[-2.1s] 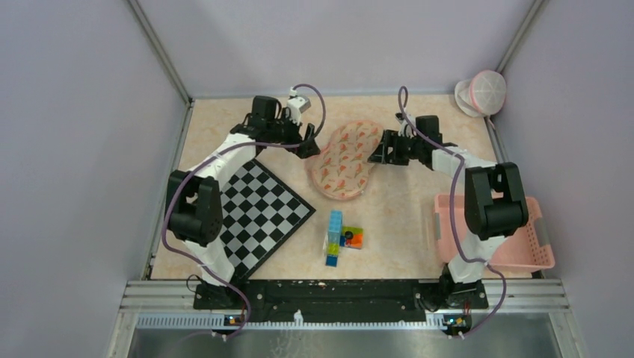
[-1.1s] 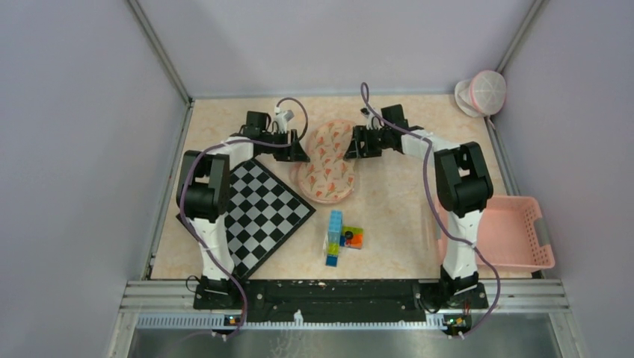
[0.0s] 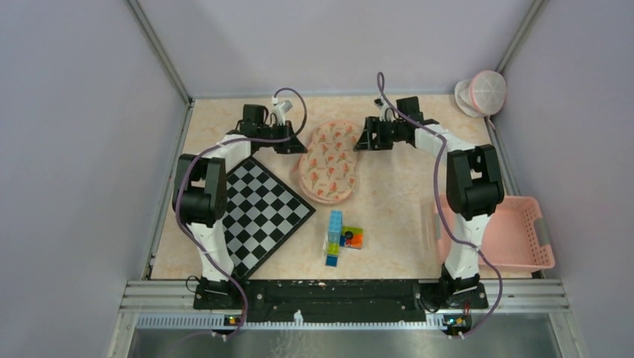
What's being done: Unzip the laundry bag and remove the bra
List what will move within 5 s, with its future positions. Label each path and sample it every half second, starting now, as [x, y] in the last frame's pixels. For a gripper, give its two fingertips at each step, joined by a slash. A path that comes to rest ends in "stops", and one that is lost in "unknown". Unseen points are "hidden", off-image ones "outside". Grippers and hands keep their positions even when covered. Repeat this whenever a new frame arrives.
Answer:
pink patterned laundry bag: [329, 161] [332, 161] [347, 164] [353, 169] stops
pink plastic basket: [492, 232] [492, 232] [492, 232] [492, 232] [492, 232] [492, 232] [492, 232] [491, 229] [485, 208] [480, 189] [480, 188]
robot's left gripper: [308, 151]/[308, 151] [340, 138]/[340, 138] [383, 150]/[383, 150] [383, 157]/[390, 168] [355, 144]/[369, 158] [323, 146]/[338, 157] [327, 145]/[342, 154] [328, 143]/[343, 152] [327, 143]/[342, 153] [319, 142]/[335, 153] [306, 138]/[321, 146]
robot's right gripper: [355, 149]/[366, 149] [368, 137]/[380, 139] [399, 124]/[412, 127] [411, 134]/[425, 135] [413, 144]/[427, 144] [414, 156]/[428, 154] [470, 208]/[492, 207] [467, 206]/[491, 205] [459, 180]/[482, 180] [458, 157]/[479, 156] [410, 128]/[427, 121]

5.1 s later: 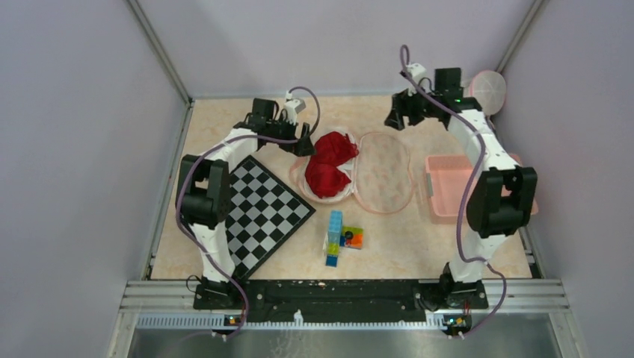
red bra: [330, 165] [330, 165] [330, 165] [330, 165] [330, 155] [342, 129] [393, 112] [455, 125] [475, 156] [465, 176] [469, 180]
robot's left gripper: [302, 145]/[317, 152] [294, 153]/[309, 164] [291, 152]/[307, 163] [290, 152]/[305, 163] [290, 144]/[305, 154] [292, 140]/[307, 149] [293, 133]/[309, 142] [301, 133]/[316, 143] stops
robot's right gripper: [385, 123]/[400, 115] [339, 132]/[351, 126] [334, 139]/[342, 133] [335, 146]/[341, 142] [338, 135]/[338, 135] [348, 102]/[348, 102] [407, 87]/[407, 87] [493, 107]/[494, 107] [501, 133]/[501, 133] [482, 171]/[483, 171] [498, 171]/[499, 171]

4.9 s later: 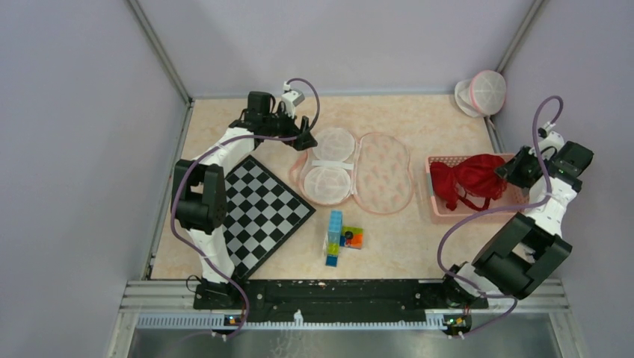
robot's left gripper: [302, 133]/[317, 143] [301, 135]/[316, 145] [300, 135]/[316, 146] [299, 135]/[315, 146] [297, 136]/[312, 148] [303, 145]/[318, 160] [299, 158]/[314, 171] stops
robot's right gripper: [497, 171]/[498, 171] [508, 173]/[508, 173] [501, 180]/[503, 181] [503, 168]/[522, 174] [432, 139]/[449, 136] [376, 175]/[388, 168] [368, 169]/[381, 164] [368, 147]/[381, 142] [390, 168]/[403, 166] [397, 167]/[408, 165] [400, 165]/[401, 165]

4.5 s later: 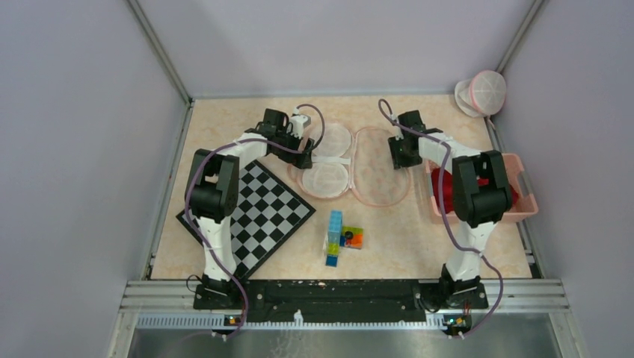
pink patterned laundry bag: [353, 164] [355, 162] [353, 159] [347, 156] [333, 158] [331, 160] [330, 160] [330, 161] [325, 155] [308, 142] [292, 136]
robot's left gripper: [294, 158]/[311, 166] [295, 158]/[312, 167] [297, 161]/[314, 168] [299, 159]/[313, 163] [297, 166]/[312, 167] [281, 158]/[296, 158] [294, 140]/[307, 154] [332, 149]/[333, 171] [324, 143]/[331, 164] [291, 135]/[309, 145] [261, 133]/[284, 133]
robot's right gripper: [397, 168]/[407, 166] [401, 165]/[401, 165] [395, 137]/[395, 136] [363, 132]/[364, 132] [321, 143]/[321, 143] [314, 136]/[322, 136] [346, 123]/[356, 123] [370, 129]/[382, 129] [381, 129]/[392, 129] stops

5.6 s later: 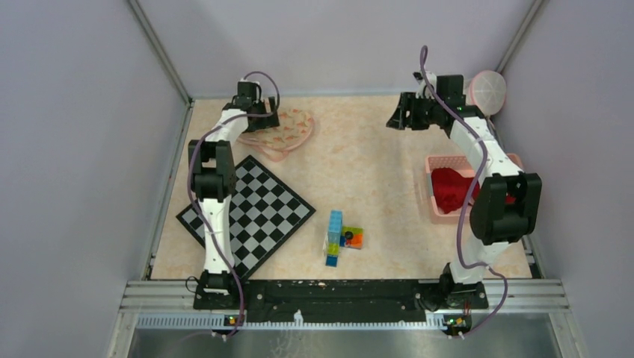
white mesh laundry bag: [481, 94] [481, 94] [481, 94] [479, 96] [451, 103] [421, 110] [393, 121] [368, 143] [342, 162] [323, 174] [324, 175]
robot's left gripper: [256, 130]/[278, 125] [262, 97]/[285, 100] [263, 123]/[285, 126] [261, 125]/[283, 129] [259, 122]/[281, 127] [263, 118]/[285, 124] [277, 121]/[295, 130] [286, 130]/[300, 139] [291, 139]/[303, 152] [316, 150]/[317, 177] [349, 164]/[344, 187]
robot's right gripper: [388, 124]/[402, 124] [430, 91]/[445, 91] [462, 99]/[478, 98] [467, 99]/[481, 96] [474, 97]/[474, 97] [454, 91]/[454, 91] [400, 114]/[400, 114] [373, 136]/[373, 136] [334, 164]/[337, 163] [348, 136]/[361, 131] [376, 119]/[395, 114]

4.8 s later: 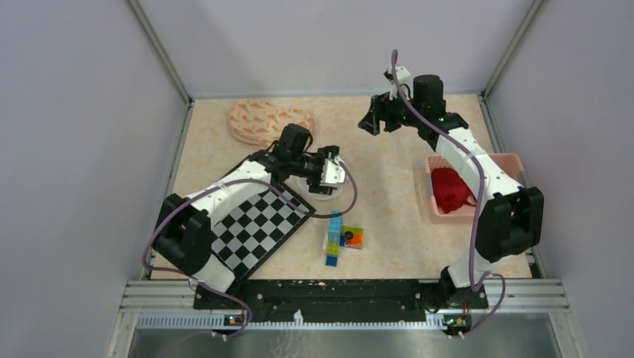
white mesh laundry bag: [323, 175] [324, 174] [326, 173] [331, 172] [333, 171] [337, 173] [341, 175] [340, 174] [340, 175] [340, 179] [342, 183]
robot's left gripper: [341, 163]/[337, 188] [346, 169]/[345, 173] [332, 150]/[332, 150] [341, 144]/[341, 144] [343, 144]/[343, 144] [332, 133]/[333, 142] [333, 138]/[337, 147] [335, 135]/[339, 143] [340, 145]/[345, 152] [338, 157]/[343, 162] [336, 160]/[338, 163]
robot's right gripper: [360, 124]/[377, 117] [385, 130]/[403, 124] [384, 149]/[397, 137] [361, 164]/[369, 149] [354, 162]/[357, 153] [357, 158]/[358, 157] [355, 161]/[355, 161] [357, 149]/[357, 149] [351, 158]/[352, 158] stops

